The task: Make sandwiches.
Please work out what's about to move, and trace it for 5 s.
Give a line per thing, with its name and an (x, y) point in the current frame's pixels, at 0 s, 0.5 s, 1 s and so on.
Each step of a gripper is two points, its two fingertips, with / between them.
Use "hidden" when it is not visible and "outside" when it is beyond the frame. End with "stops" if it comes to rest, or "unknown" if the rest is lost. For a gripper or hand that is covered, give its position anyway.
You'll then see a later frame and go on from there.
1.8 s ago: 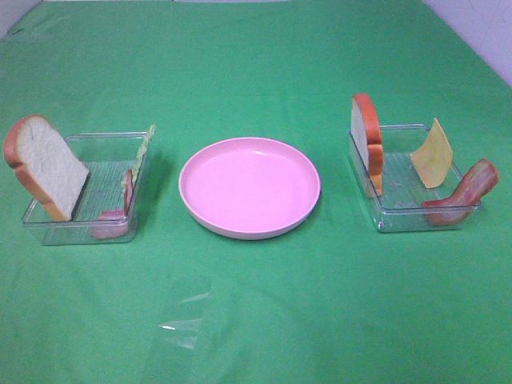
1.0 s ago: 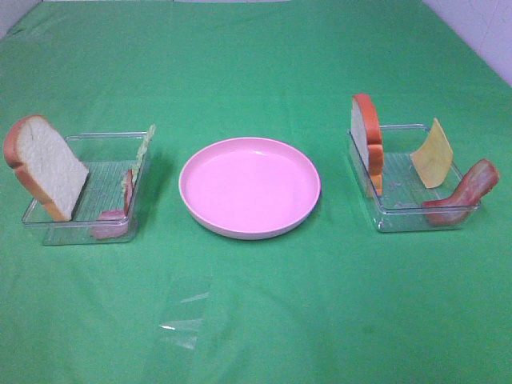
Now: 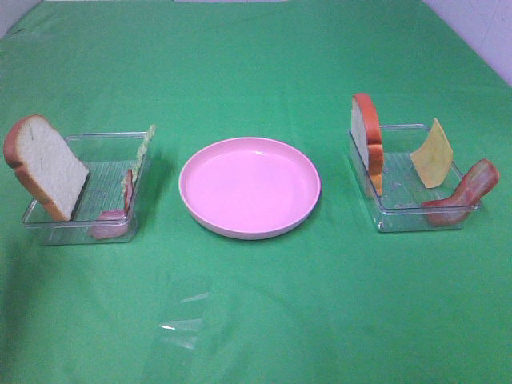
white bread slice: (46, 167) (46, 167) (46, 167) (46, 167) (46, 167) (46, 137) (48, 101) (62, 32) (186, 33) (235, 69) (252, 115)
left gripper: outside outside (0, 154)/(56, 137) (16, 167)/(78, 148) (44, 159)/(62, 154) (39, 127)/(56, 121) (34, 100)/(52, 94) outside (207, 10)/(226, 3) (221, 47)/(239, 41) (239, 97)/(257, 91)

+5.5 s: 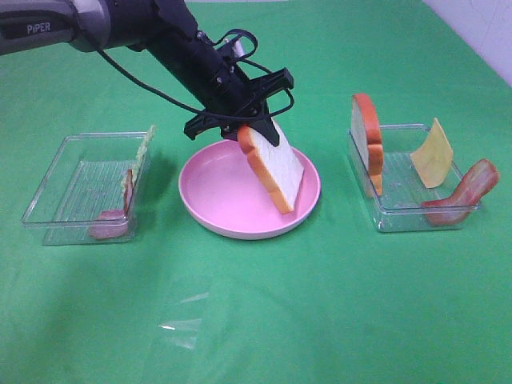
white bread slice: (271, 165) (263, 167) (252, 169) (250, 170) (239, 184) stops
left gripper: (259, 150)/(277, 146) (242, 153)/(282, 145) (218, 156)/(288, 143) (215, 140)/(280, 135) (207, 85)/(276, 88) (160, 75)/(232, 77) (107, 72)/(182, 72) (97, 98)/(170, 96) (109, 139)/(178, 136) (116, 155)/(174, 153) (131, 154)/(155, 154)

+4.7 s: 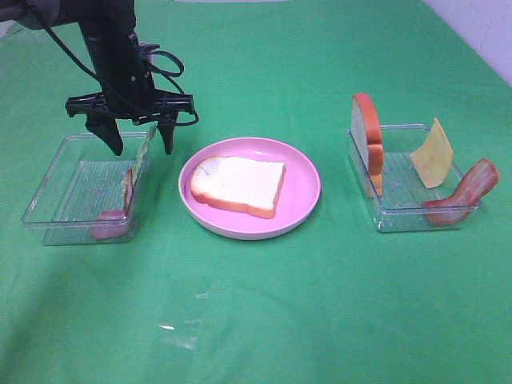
green lettuce leaf: (139, 158) (137, 156) (138, 140) (144, 94) (211, 93) (271, 121) (288, 154) (261, 174) (258, 174) (252, 180) (247, 184)
left gripper: (119, 155)/(169, 154) (139, 152)/(145, 152) (137, 122)/(144, 123) (141, 79)/(148, 79) (208, 80)/(214, 80) (269, 108)/(274, 108) (287, 143)/(292, 142) (253, 158)/(260, 158) (240, 154)/(263, 153) (226, 124)/(275, 123) (200, 91)/(272, 91)

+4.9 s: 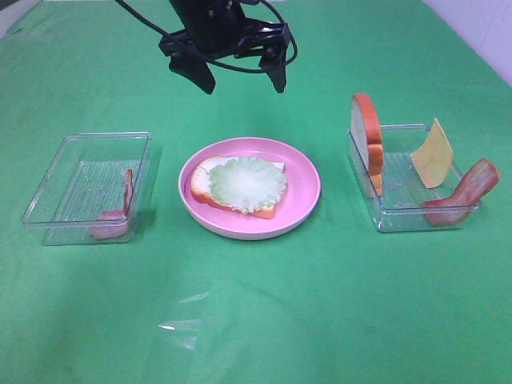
bacon strip: (118, 210) (118, 210) (118, 210) (118, 210) (118, 210) (118, 210) (118, 210) (118, 210) (118, 210) (118, 210) (128, 182)
left gripper: (210, 94)/(281, 92) (136, 77)/(216, 89) (73, 124)/(162, 138) (61, 146)/(151, 138) (81, 174)/(165, 167) (90, 194)/(170, 189) (90, 197)/(171, 192) (94, 200)/(167, 195) (113, 201)/(148, 199) (126, 202)/(134, 202) (127, 174)/(133, 174)

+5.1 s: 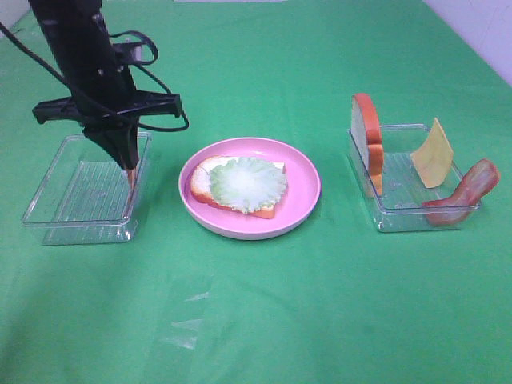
bacon strip: (130, 178) (154, 115) (206, 121) (294, 155) (298, 171) (261, 179) (255, 182) (242, 189) stops
left gripper: (127, 170)/(133, 169) (146, 102)/(151, 100) (196, 107)/(202, 104) (282, 145)/(287, 143) (277, 163)/(282, 161) (233, 170)/(239, 168) (219, 169)/(238, 170) (186, 154)/(245, 161) (162, 103)/(233, 116) (38, 74)/(123, 91) outside

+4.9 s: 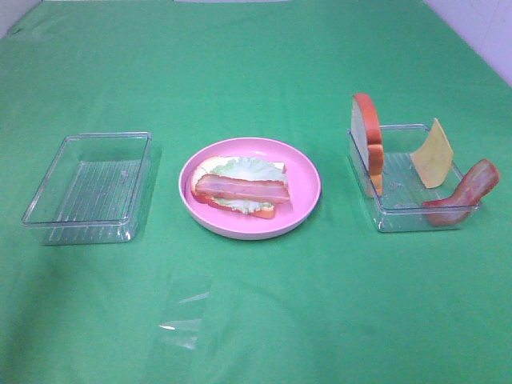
right gripper: outside outside outside outside outside outside outside outside outside (478, 115)/(510, 117) (445, 121)/(502, 121)

